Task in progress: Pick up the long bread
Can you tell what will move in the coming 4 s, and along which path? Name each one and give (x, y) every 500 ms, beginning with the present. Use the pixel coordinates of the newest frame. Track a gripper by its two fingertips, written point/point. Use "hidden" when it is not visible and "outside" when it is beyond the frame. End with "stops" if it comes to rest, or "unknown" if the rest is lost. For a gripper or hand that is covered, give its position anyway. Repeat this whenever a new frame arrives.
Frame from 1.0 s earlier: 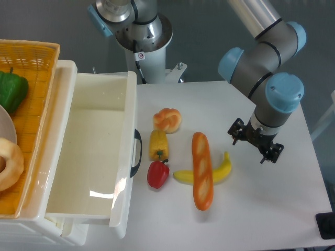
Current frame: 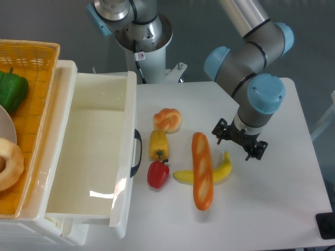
long baguette bread: (203, 171) (203, 171) (203, 171) (203, 171) (203, 171) (206, 171) (208, 172) (223, 164) (239, 155)
gripper: (248, 156)/(223, 140) (244, 160)/(215, 152) (228, 172)/(199, 167) (223, 178)/(194, 173) (220, 186)/(191, 182) (216, 190)/(198, 188) (214, 189)/(208, 188) (224, 182)/(221, 181) (241, 163)/(237, 162)

